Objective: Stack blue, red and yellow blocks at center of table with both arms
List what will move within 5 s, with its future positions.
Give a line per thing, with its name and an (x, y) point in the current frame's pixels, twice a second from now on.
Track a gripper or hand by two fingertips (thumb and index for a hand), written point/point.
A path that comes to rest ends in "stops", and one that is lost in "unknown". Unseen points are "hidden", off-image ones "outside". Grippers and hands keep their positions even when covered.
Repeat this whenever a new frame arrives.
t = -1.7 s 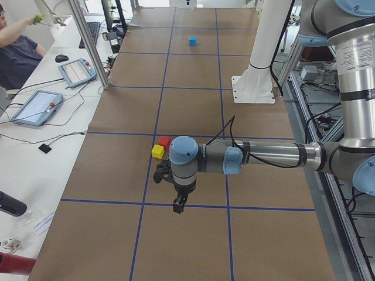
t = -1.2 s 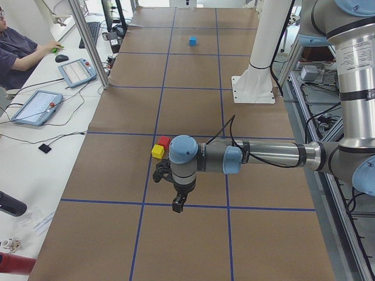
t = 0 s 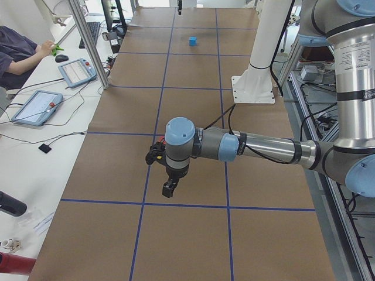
blue block: (193, 42) (193, 42) (193, 42) (193, 42) (193, 42) (191, 40) (189, 38) (187, 35) (183, 46) (178, 61) (174, 76)
hand on the left: (53, 46)/(56, 46) (52, 46)/(55, 47) (51, 46)/(53, 48) (50, 46)/(52, 48) (50, 46)/(52, 48) (44, 54)/(46, 57) (37, 65)/(38, 69) (29, 77)/(30, 81) (27, 79)/(28, 84) stops
hand on the right: (50, 52)/(53, 53) (49, 52)/(52, 53) (49, 52)/(52, 53) (49, 52)/(51, 53) (49, 52)/(51, 53) (44, 57)/(45, 59) (37, 65)/(37, 67) (31, 73)/(28, 76) stops
robot's left gripper: (170, 195)/(181, 177) (170, 193)/(181, 175) (170, 192)/(181, 174) (170, 192)/(182, 175) (172, 193)/(183, 175) (172, 192)/(183, 175) (172, 192)/(183, 174) (172, 190)/(183, 173) (170, 186)/(182, 169) stops
robot's right gripper: (180, 16)/(180, 12) (186, 29)/(183, 25) (190, 38)/(187, 34) (193, 40)/(186, 37) (196, 40)/(187, 38) (197, 41)/(188, 39) (195, 42)/(189, 40) (192, 38)/(188, 36) (180, 34)/(178, 32) (174, 57)/(175, 53) (173, 78)/(175, 74)

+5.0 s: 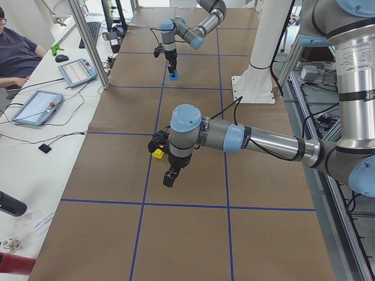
blue block: (173, 76) (175, 79) (176, 83) (176, 85) hidden hidden hidden hidden hidden hidden (176, 85)
robot's left gripper: (170, 185)/(181, 168) (170, 186)/(181, 169) (169, 185)/(181, 168) (162, 165)/(170, 148) (168, 137)/(164, 121) (168, 130)/(159, 118) (167, 131)/(158, 122) (169, 137)/(159, 129) (172, 141)/(163, 133) (172, 145)/(163, 136) (172, 146)/(163, 138)
robot's right gripper: (173, 77)/(175, 73) (175, 84)/(176, 79) (176, 87)/(178, 81) (168, 73)/(171, 67) (165, 55)/(169, 50) (164, 50)/(167, 45) stops

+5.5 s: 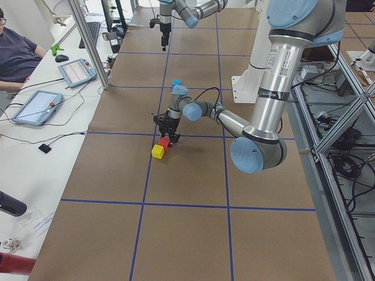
red block: (164, 143) (161, 140) (168, 121) (175, 100) (180, 81) (179, 76) (177, 75) (173, 76) (173, 78) stops
robot's left gripper: (170, 147)/(162, 140) (166, 143)/(161, 137) (170, 126)/(166, 120) (178, 103)/(178, 97) (182, 83)/(184, 79) (180, 80)/(182, 75) (178, 79)/(180, 74) (174, 79)/(177, 74) (175, 82)/(178, 77) (176, 83)/(179, 78) (176, 82)/(180, 73)
robot's right gripper: (164, 52)/(167, 46) (165, 52)/(167, 47) (165, 52)/(167, 46) (165, 51)/(167, 46) (164, 51)/(167, 46) (164, 49)/(166, 44) (164, 43)/(165, 38) (163, 41)/(165, 36) stops

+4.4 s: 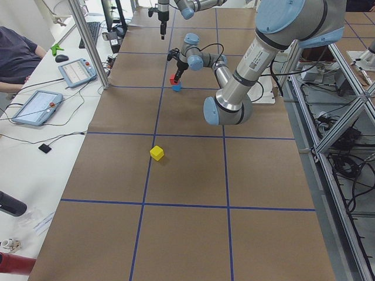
yellow block: (156, 153) (156, 153) (156, 153) (156, 153) (156, 153) (156, 153) (156, 153) (157, 153) (159, 136) (161, 120) (166, 92)
robot's left gripper: (176, 83)/(179, 79) (176, 82)/(180, 74) (169, 81)/(173, 72) (151, 114)/(161, 105) (141, 144)/(154, 136) (140, 152)/(152, 142) (147, 155)/(157, 145) (150, 157)/(160, 147) (154, 157)/(162, 149) (159, 137)/(164, 131) (164, 95)/(167, 88)

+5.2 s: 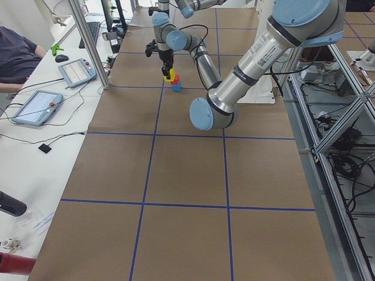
robot's left gripper: (169, 80)/(171, 74) (170, 69)/(171, 63) (172, 74)/(173, 69) (173, 77)/(174, 71) (173, 77)/(175, 67) (165, 85)/(169, 75) (143, 119)/(151, 109) (122, 168)/(136, 153) (141, 207)/(153, 188) (144, 207)/(153, 187) (147, 204)/(155, 183)
robot's right gripper: (164, 39)/(165, 34) (164, 39)/(165, 34) (164, 39)/(165, 34) (164, 39)/(165, 34) (163, 38)/(165, 33) (162, 36)/(164, 31) (159, 25)/(160, 21) (174, 16)/(173, 12) (188, 6)/(188, 2) (191, 4)/outside (194, 3)/outside

